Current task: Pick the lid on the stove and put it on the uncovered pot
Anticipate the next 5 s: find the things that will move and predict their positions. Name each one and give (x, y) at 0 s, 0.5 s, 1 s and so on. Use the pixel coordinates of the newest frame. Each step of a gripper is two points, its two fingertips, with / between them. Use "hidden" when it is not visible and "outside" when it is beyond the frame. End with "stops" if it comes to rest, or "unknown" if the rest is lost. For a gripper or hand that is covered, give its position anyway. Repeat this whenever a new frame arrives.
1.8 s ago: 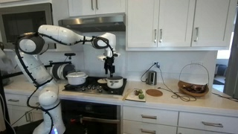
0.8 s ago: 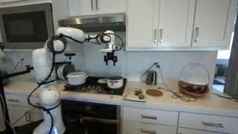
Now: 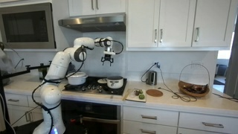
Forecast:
gripper: (110, 66)/(103, 66) (107, 69)/(101, 68) (104, 73)/(100, 72) (105, 72)/(101, 73) (107, 73)/(104, 74) (109, 75)/(104, 76) (108, 75)/(103, 76) (108, 76)/(103, 77) (108, 79)/(103, 80) stops

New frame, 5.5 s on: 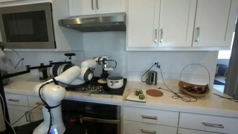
cream pot lid with knob: (103, 81) (104, 81) (104, 79) (103, 75) (103, 72) (106, 71) (108, 72) (110, 72) stops
gripper: (106, 80)/(104, 81) (105, 80)/(104, 81) (106, 78)/(105, 78) (105, 74)/(103, 74) (104, 72)/(103, 72) (107, 71)/(106, 71) (110, 71)/(109, 71) (111, 71)/(110, 71) stops

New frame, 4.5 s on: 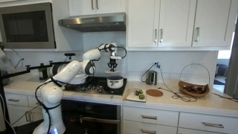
cream pot lid with knob: (112, 71) (111, 72) (111, 72) (112, 72) (112, 73) (113, 75) (114, 75) (115, 75) (116, 76) stops
gripper: (113, 71)/(111, 71) (112, 71)/(111, 71) (113, 71)/(111, 71) (113, 71)/(111, 71) (113, 73)/(111, 73) (115, 74)/(114, 74) (117, 75)/(115, 74) (116, 75)/(115, 74) stops

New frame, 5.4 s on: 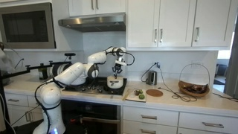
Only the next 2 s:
gripper: (116, 76)/(114, 76) (117, 76)/(113, 75) (119, 75)/(112, 73) (119, 69)/(112, 68) (121, 66)/(113, 65)

